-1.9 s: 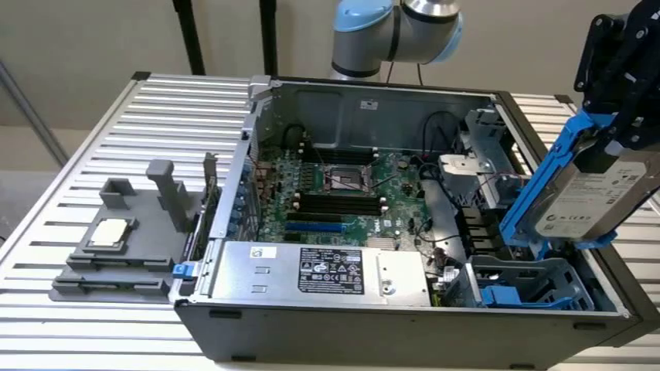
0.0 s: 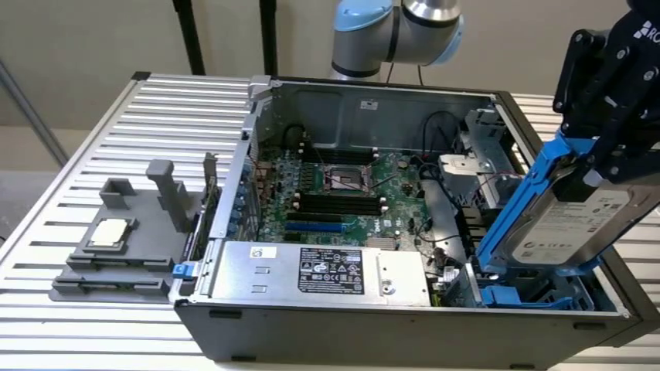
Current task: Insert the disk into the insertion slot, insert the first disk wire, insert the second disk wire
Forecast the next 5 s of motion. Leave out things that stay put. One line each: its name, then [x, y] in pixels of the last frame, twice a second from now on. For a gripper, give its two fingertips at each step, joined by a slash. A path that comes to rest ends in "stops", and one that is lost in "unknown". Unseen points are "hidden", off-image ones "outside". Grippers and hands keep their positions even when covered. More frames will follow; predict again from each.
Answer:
hard disk in blue caddy: [567, 212] [568, 213] [568, 214] [567, 219] [566, 222] [567, 224] [568, 225] [567, 226] stops
gripper: [555, 172]/[569, 193] [554, 176]/[567, 197] [557, 176]/[570, 198] [556, 181]/[569, 203] [557, 185]/[570, 207] [560, 186]/[573, 208] [558, 188]/[572, 209] [556, 191]/[570, 212] stops

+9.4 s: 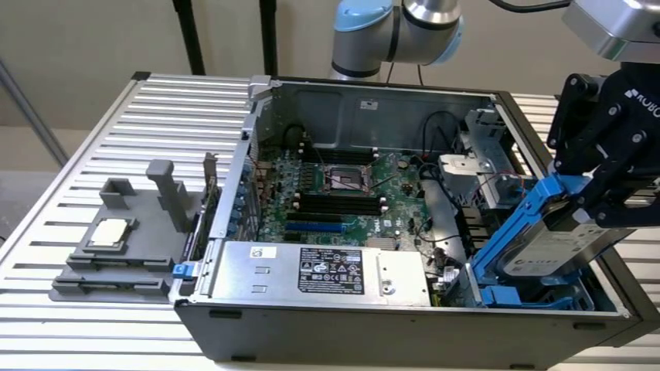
hard disk in blue caddy: [558, 237] [559, 237] [560, 238] [561, 238] [559, 240] [557, 242] [554, 245] [552, 246] [550, 248] [549, 249] [530, 269]
gripper: [546, 201]/[558, 223] [548, 200]/[560, 221] [549, 200]/[562, 222] [550, 202]/[563, 224] [549, 203]/[561, 225] [546, 206]/[559, 228] [544, 207]/[555, 229] [541, 209]/[552, 231] [538, 210]/[550, 232] stops

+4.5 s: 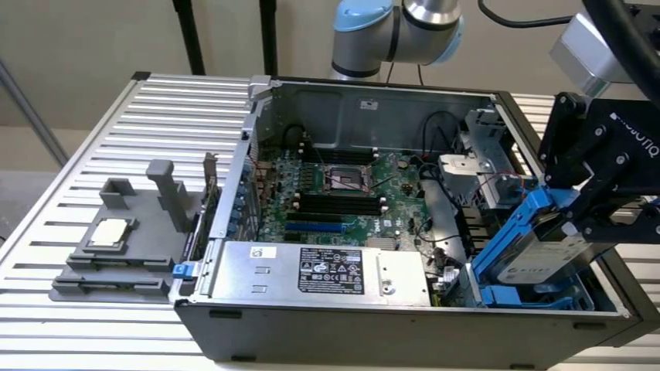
hard disk in blue caddy: [549, 249] [530, 269] [515, 284] [508, 292] stops
gripper: [537, 211]/[548, 233] [536, 212]/[547, 234] [535, 209]/[549, 237] [535, 209]/[549, 237] [535, 209]/[549, 237] [535, 209]/[549, 237] [535, 209]/[549, 237] [535, 209]/[549, 237] [554, 212]/[569, 239] [569, 219]/[585, 246] [572, 226]/[588, 253]

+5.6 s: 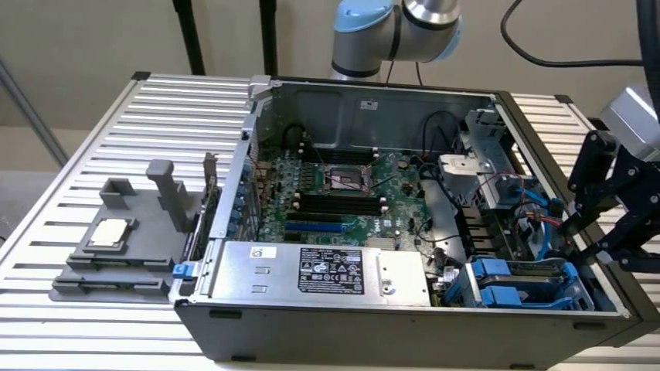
gripper: [566, 232]/[581, 259] [559, 235]/[574, 261] [551, 235]/[565, 260] [541, 229]/[555, 254] [535, 218]/[556, 258] [540, 229]/[563, 271] [537, 234]/[559, 277] [536, 232]/[558, 275] [530, 223]/[552, 264] [526, 217]/[547, 257] [524, 215]/[544, 255]

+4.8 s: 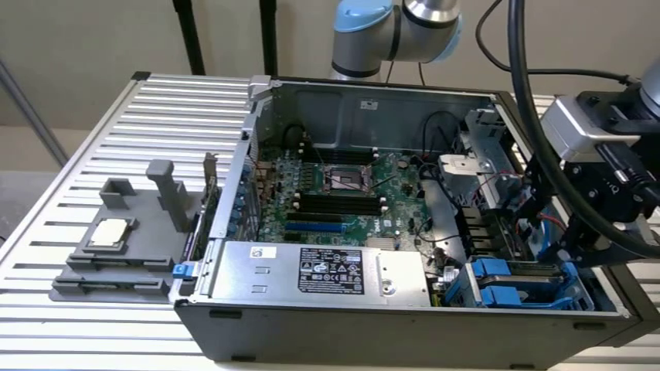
gripper: [525, 216]/[546, 256] [526, 216]/[547, 256] [542, 219]/[564, 260] [545, 221]/[568, 262] [551, 214]/[575, 256] [554, 217]/[578, 259] [552, 222]/[576, 264] [547, 226]/[570, 268] [539, 224]/[557, 257] [530, 226]/[545, 254] [532, 232]/[547, 260]

